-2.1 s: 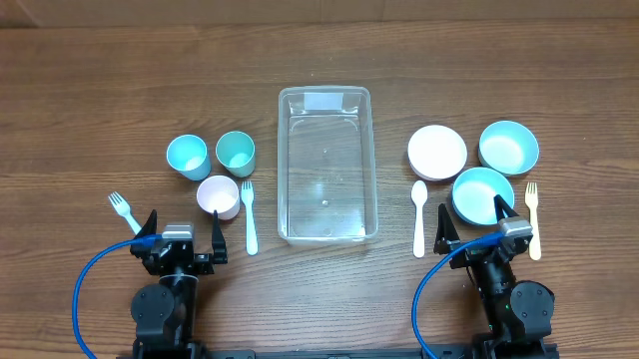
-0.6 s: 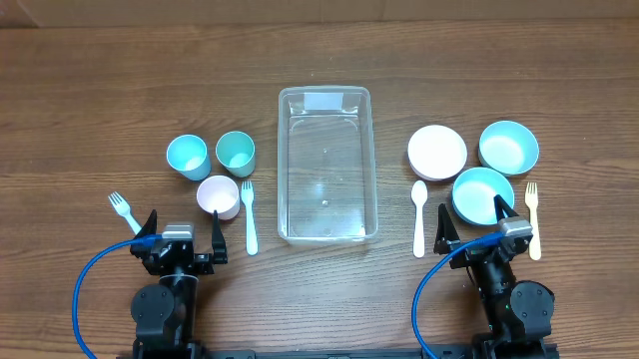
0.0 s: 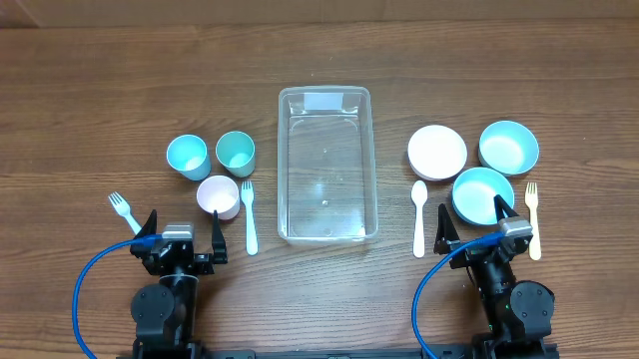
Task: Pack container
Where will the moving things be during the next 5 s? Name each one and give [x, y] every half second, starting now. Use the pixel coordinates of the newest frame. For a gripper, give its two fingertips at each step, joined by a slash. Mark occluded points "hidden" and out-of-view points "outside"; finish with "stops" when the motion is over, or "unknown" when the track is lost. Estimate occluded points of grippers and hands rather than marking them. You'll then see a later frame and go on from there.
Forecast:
white bowl: [437, 153] [437, 153] [437, 153] [437, 153] [437, 153] [437, 153] [435, 153] [430, 153] [424, 151] [401, 122] [334, 104]
robot's right gripper: [442, 205]/[494, 198] [446, 203]/[496, 198] [453, 172]/[507, 178] [432, 125]/[483, 120] [435, 126]/[462, 119] [438, 141]/[466, 132] [443, 141]/[454, 138] [445, 145]/[452, 143] [448, 145]/[448, 145] [461, 93]/[461, 93] [359, 99]/[359, 99]

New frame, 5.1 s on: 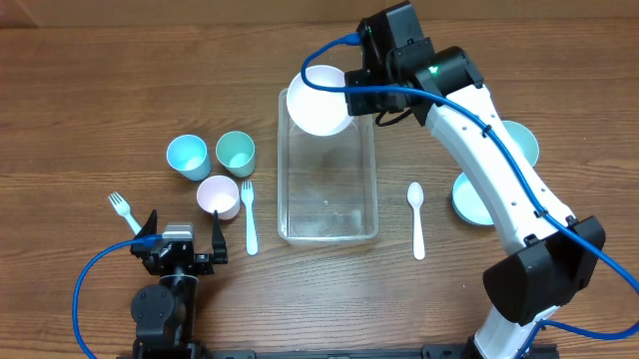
white bowl: [321, 101] [321, 115] [323, 131] [330, 135] stops
mint green bowl: [508, 148] [508, 148] [508, 148] [508, 148] [508, 148] [508, 148] [508, 148] [508, 148] [507, 138] [494, 117] [430, 121]
robot's right gripper: [354, 96]/[354, 96] [355, 108]/[355, 108] [350, 130]/[350, 130] [338, 124]/[361, 126] [495, 108]/[524, 123] [534, 148]/[564, 170] [520, 170]/[532, 181] [523, 171]/[527, 175] [524, 169]/[524, 169] [530, 114]/[530, 114] [413, 87]/[413, 87]

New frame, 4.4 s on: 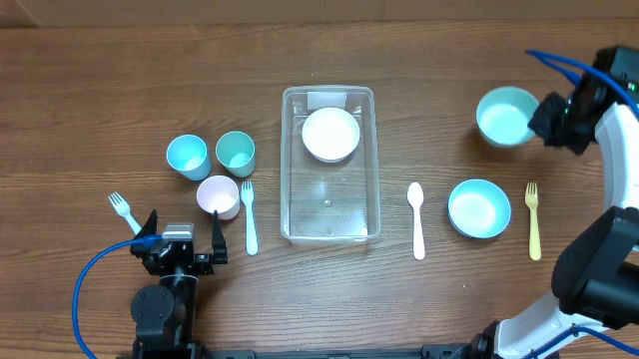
mint green bowl: [507, 117] [443, 120] [378, 123] [327, 127] [330, 133] stops
blue bowl: [479, 208] [479, 208] [479, 208] [479, 208] [479, 208] [479, 208] [479, 208] [467, 201] [458, 181] [442, 119] [324, 107]
robot's right gripper: [536, 129]/[536, 129] [438, 81]/[438, 81] [363, 106]/[363, 106] [351, 119]/[360, 118] [392, 117]/[409, 117] [493, 147]/[519, 157] [479, 204]/[509, 219] [473, 216]/[494, 228] [478, 209]/[478, 209] [480, 111]/[480, 111] [358, 109]/[358, 109]

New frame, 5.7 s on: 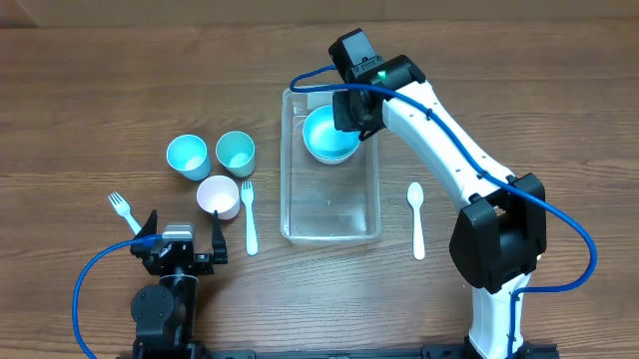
pink cup: [219, 197] [219, 197] [219, 197] [219, 197] [219, 197] [220, 198] [222, 199] [225, 200] [225, 171] [288, 151] [313, 161]
robot's left gripper: [158, 212]/[213, 212] [158, 212]/[213, 212] [157, 202]/[215, 204] [156, 214]/[216, 216] [189, 196]/[237, 190] [183, 220]/[214, 204] [192, 208]/[214, 195] [206, 202]/[208, 201] [201, 181]/[201, 180] [275, 150]/[275, 150] [295, 160]/[296, 159]
robot's right gripper: [351, 120]/[364, 119] [498, 81]/[554, 105] [504, 84]/[559, 109] stops

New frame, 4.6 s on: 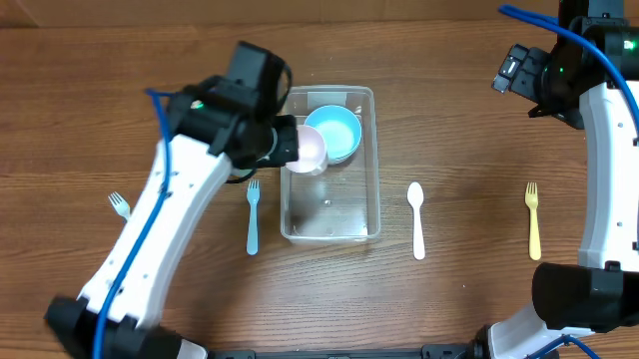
pink cup: [305, 150] [316, 164] [321, 165] [326, 177] stops
green cup: [236, 154] hidden hidden [236, 154] [236, 154] [236, 154] [236, 154] [235, 154] [233, 154] [231, 155] [237, 128]
robot's left gripper: [285, 153]/[285, 153] [294, 160]/[295, 160] [304, 163]/[304, 163] [295, 169]/[314, 168] [294, 139]/[315, 139] [235, 139]/[256, 137] [230, 146]/[252, 146] [227, 155]/[250, 157] [238, 165]/[251, 167] [242, 165]/[243, 165] [242, 134]/[242, 134]

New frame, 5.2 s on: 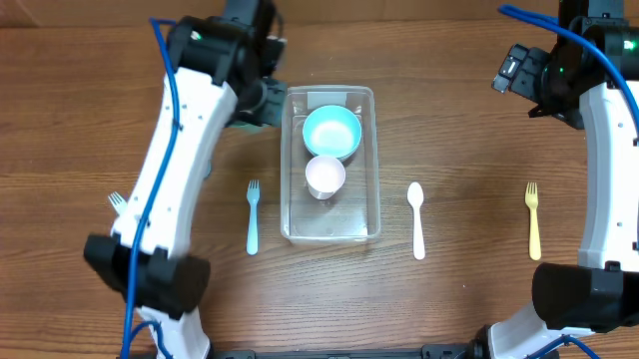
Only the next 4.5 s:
green cup: [243, 111] hidden hidden hidden hidden [326, 172] stops
robot's left gripper: [265, 114]/[266, 114] [333, 157]/[334, 157] [335, 167]/[335, 167] [341, 167]/[342, 167] [332, 178]/[332, 178] [318, 170]/[325, 173] [235, 152]/[249, 150] [188, 143]/[221, 145] [183, 148]/[214, 155] [193, 149]/[211, 154]

